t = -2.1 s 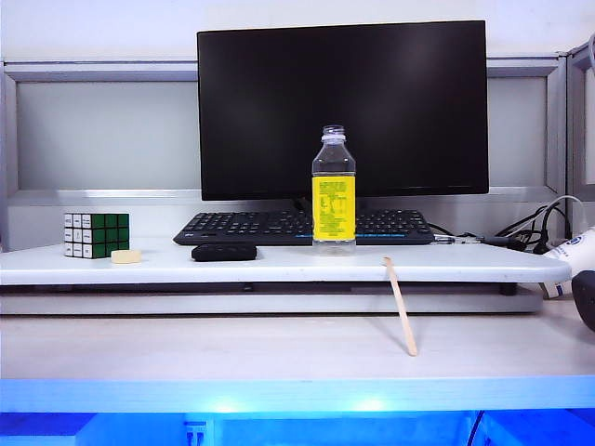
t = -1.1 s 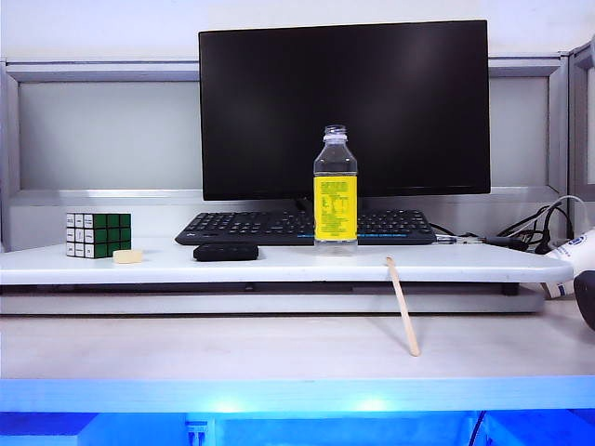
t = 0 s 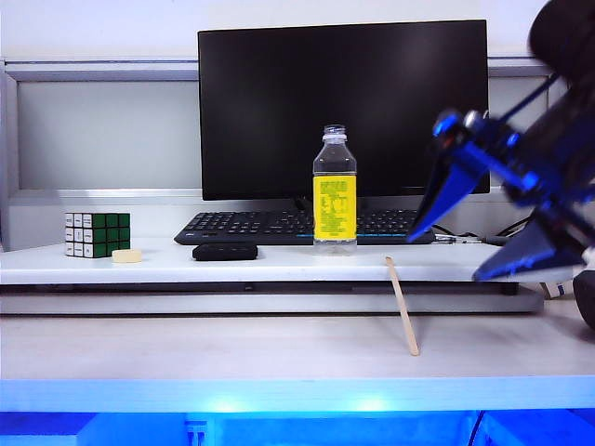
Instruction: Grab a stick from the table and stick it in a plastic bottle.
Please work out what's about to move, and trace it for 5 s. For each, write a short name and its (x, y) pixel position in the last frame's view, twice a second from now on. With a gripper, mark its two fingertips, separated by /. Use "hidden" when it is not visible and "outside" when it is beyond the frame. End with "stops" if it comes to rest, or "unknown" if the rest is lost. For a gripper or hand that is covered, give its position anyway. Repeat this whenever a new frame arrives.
wooden stick: (401, 307) (401, 307) (401, 307) (393, 306) (395, 287) (397, 236) (400, 170) (392, 104) (392, 60) (385, 52) (365, 52)
robot's right gripper: (416, 227)/(478, 269) (365, 267)/(422, 305) (359, 294)/(394, 316) (382, 306)/(383, 306) (382, 299)/(383, 300) (384, 238)/(385, 238) (387, 166)/(388, 167) (381, 94)/(382, 94) (382, 56)/(383, 56) (375, 51)/(376, 51) (358, 47)/(359, 47)

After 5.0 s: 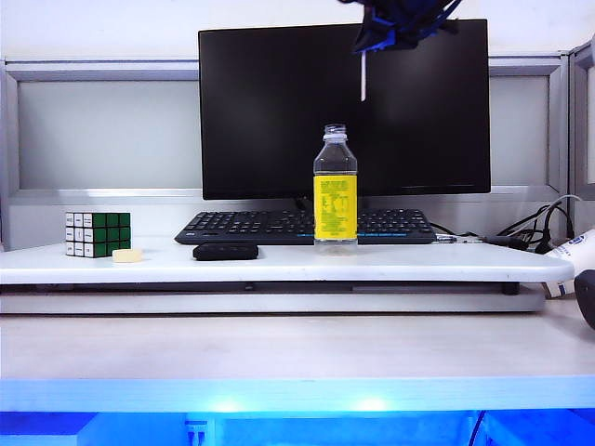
wooden stick: (363, 52) (348, 70) (338, 82) (335, 90) (335, 119) (335, 208) stops
robot's right gripper: (356, 49)/(357, 49) (341, 65)/(341, 66) (332, 79)/(333, 79) (328, 86)/(329, 87) (324, 87)/(332, 89) (323, 87)/(334, 89) (349, 28)/(349, 28) (391, 34)/(392, 34) (458, 47)/(458, 47) (585, 37)/(586, 37) outside

